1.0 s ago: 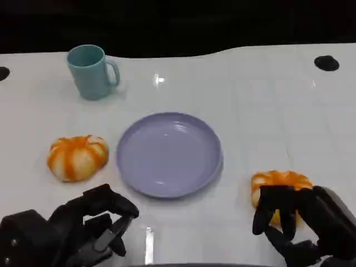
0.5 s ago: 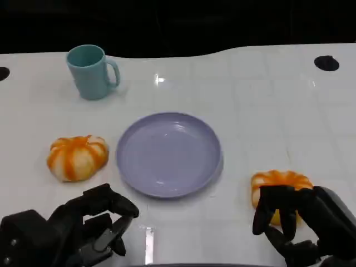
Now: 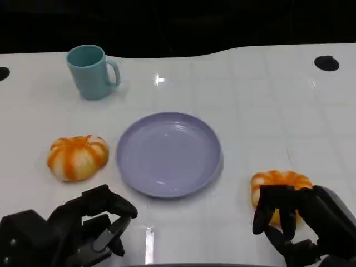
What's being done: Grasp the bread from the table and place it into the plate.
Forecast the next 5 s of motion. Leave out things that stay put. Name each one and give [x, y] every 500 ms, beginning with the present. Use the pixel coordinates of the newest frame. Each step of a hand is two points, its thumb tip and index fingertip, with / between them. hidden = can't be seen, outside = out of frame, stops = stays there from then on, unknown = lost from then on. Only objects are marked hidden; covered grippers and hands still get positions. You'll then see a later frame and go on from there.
orange-striped bread bun: [282, 197] [282, 197] [282, 197] [281, 196] [278, 193] [270, 180] [259, 160] [236, 143] [209, 134] [188, 132] [176, 144]
left robot hand: [129, 218]/[136, 215] [129, 218]/[136, 215] [131, 218]/[138, 216] [133, 219]/[139, 216] [134, 219]/[141, 216] [135, 218]/[142, 216] [137, 218]/[144, 215] [138, 217]/[145, 215] [139, 218]/[146, 216] [140, 220]/[147, 218] [142, 222]/[149, 219]
right robot hand: [265, 228]/[256, 231] [267, 224]/[248, 198] [277, 229]/[252, 176] [279, 228]/[256, 171] [272, 220]/[255, 172] [260, 203]/[248, 166] [246, 182]/[238, 154] [223, 165]/[217, 142] [196, 156]/[190, 133] [177, 152]/[168, 129] [169, 162]/[151, 123]

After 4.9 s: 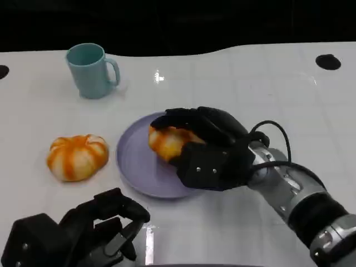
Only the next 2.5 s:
orange-striped bread bun: [177, 141] [172, 154] stops
right robot hand: [169, 161]/[151, 124] [169, 166]/[151, 117] [196, 183]/[179, 128] [222, 189]/[204, 156] [250, 206]/[235, 193] [278, 226]/[267, 233]

